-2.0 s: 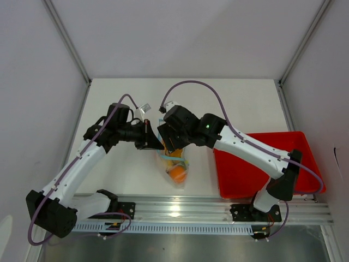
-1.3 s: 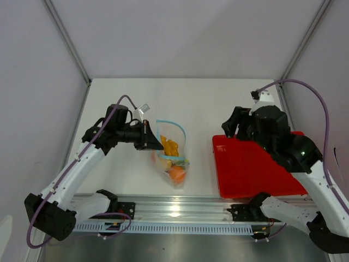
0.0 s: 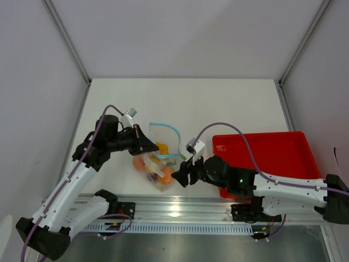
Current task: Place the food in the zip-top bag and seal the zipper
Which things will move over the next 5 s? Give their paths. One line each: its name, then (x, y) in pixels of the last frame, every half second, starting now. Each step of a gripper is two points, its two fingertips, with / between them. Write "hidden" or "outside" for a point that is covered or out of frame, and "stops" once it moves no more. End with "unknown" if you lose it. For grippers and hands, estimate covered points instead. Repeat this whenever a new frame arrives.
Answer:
clear zip-top bag with blue zipper, holding toy food: (160, 157) (161, 157) (163, 156) (165, 155) (167, 155) (167, 155) (167, 155) (170, 151) (171, 149) (171, 151) (170, 153)
robot's left gripper: (158, 148)/(158, 148) (158, 148)/(158, 148) (158, 149)/(158, 149) (158, 149)/(158, 149) (155, 152)/(155, 152) (144, 142)/(150, 142) (146, 135)/(155, 142) (153, 131)/(162, 141) (153, 131)/(163, 143) (164, 127)/(171, 142) (182, 124)/(185, 141)
robot's right gripper: (172, 174)/(180, 166) (177, 161)/(190, 154) (171, 160)/(178, 156) (181, 152)/(181, 152) (184, 149)/(184, 148) (185, 154)/(185, 154) (181, 152)/(182, 152) (179, 143)/(180, 143) (181, 145)/(181, 145) (181, 148)/(182, 147) (181, 150)/(181, 150)

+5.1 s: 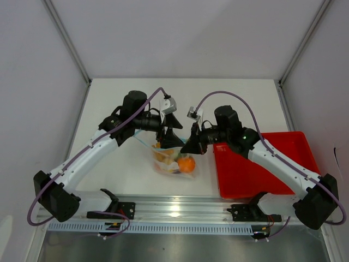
clear zip-top bag with blue zipper, holding toy food: (170, 154) (171, 156) (168, 157) (166, 159) (167, 157) (166, 158) (164, 159) stops
yellow knobbly toy food: (163, 153) (165, 156) (163, 158) (161, 160) (160, 159) (160, 160) (158, 162) stops
robot's left gripper: (183, 128)/(185, 144) (178, 144)/(180, 151) (178, 145)/(178, 145) (177, 144)/(177, 144) (177, 146)/(177, 146) (176, 147)/(176, 147) (173, 138)/(176, 140) (167, 126)/(175, 133) (177, 128)/(182, 133) (181, 132)/(184, 138) (182, 134)/(184, 138)
robot's right gripper: (181, 150)/(181, 150) (183, 147)/(183, 147) (183, 148)/(185, 143) (175, 161)/(182, 151) (181, 153)/(185, 145) (184, 146)/(184, 146) (178, 147)/(178, 147) stops

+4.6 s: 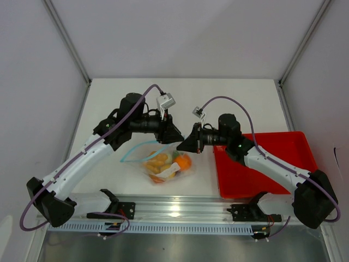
clear zip-top bag with blue zipper, holding toy food: (162, 160) (162, 160) (162, 160) (164, 159) (168, 160) (169, 162) (170, 163) stops
yellow knobbly toy food: (156, 162) (157, 162) (157, 162) (158, 163) (162, 163) (164, 165) (165, 165) (163, 165) stops
robot's left gripper: (181, 134)/(184, 138) (181, 134)/(184, 138) (182, 137)/(182, 137) (181, 138)/(181, 138) (180, 138)/(180, 138) (178, 141)/(178, 141) (176, 143)/(176, 143) (177, 145)/(177, 145) (178, 147)/(178, 147) (175, 143)/(179, 149) (175, 143)/(177, 147)
robot's right gripper: (177, 148)/(177, 148) (177, 148)/(177, 148) (177, 148)/(177, 148) (176, 147)/(176, 147) (178, 145)/(178, 145) (179, 146)/(179, 146) (180, 145)/(180, 145) (175, 153)/(176, 150) (175, 155)/(175, 155) stops

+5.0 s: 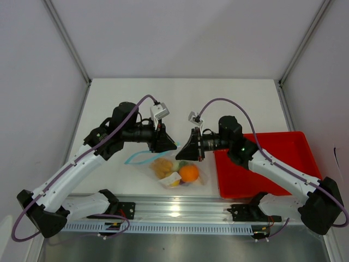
clear zip-top bag with blue zipper, holding toy food: (170, 166) (169, 166) (167, 166) (168, 167) (177, 165) (188, 162) (188, 159) (188, 156) (159, 164) (165, 168) (159, 171)
yellow knobbly toy food: (161, 167) (161, 167) (160, 168) (161, 168) (169, 166) (176, 161) (177, 158) (179, 157) (155, 166) (159, 169) (155, 171)
robot's left gripper: (175, 143)/(177, 147) (176, 145)/(176, 145) (176, 146)/(176, 146) (176, 147)/(176, 147) (177, 145)/(177, 145) (176, 145)/(176, 145) (174, 144)/(174, 144) (171, 145)/(171, 145) (165, 148)/(165, 148) (165, 152)/(165, 152) (167, 153)/(167, 153)
robot's right gripper: (175, 158)/(175, 158) (175, 158)/(175, 156) (171, 155)/(171, 155) (172, 155)/(172, 155) (176, 149)/(176, 149) (177, 143)/(177, 143) (179, 140)/(179, 140) (183, 135)/(183, 135) (177, 150)/(179, 142) (174, 151)/(176, 139) (170, 163)/(169, 154)

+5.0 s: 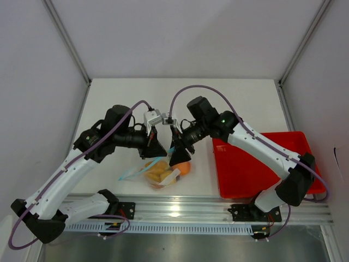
clear zip-top bag with blue zipper, holding toy food: (159, 170) (158, 167) (157, 165) (155, 162) (157, 165) (160, 168) (160, 173) (161, 173) (165, 175) (163, 172) (160, 168)
yellow knobbly toy food: (156, 170) (154, 167) (153, 164) (150, 162) (152, 165) (154, 168) (153, 172) (151, 173) (156, 174) (153, 171) (151, 166)
robot's left gripper: (167, 153)/(167, 153) (166, 152)/(166, 152) (160, 150)/(160, 150) (145, 152)/(145, 152) (140, 157)/(140, 157) (152, 159)/(152, 159) (153, 161)/(153, 161) (154, 161)/(154, 161) (153, 162)/(153, 162) (142, 155)/(142, 155) (133, 153)/(133, 153)
robot's right gripper: (170, 164)/(169, 157) (167, 157)/(167, 157) (176, 145)/(176, 145) (179, 143)/(179, 143) (178, 145)/(178, 144) (169, 157)/(172, 144) (171, 141)/(179, 123) (160, 170)/(159, 153) (157, 167)/(157, 167) (164, 158)/(164, 158) (163, 157)/(163, 157)

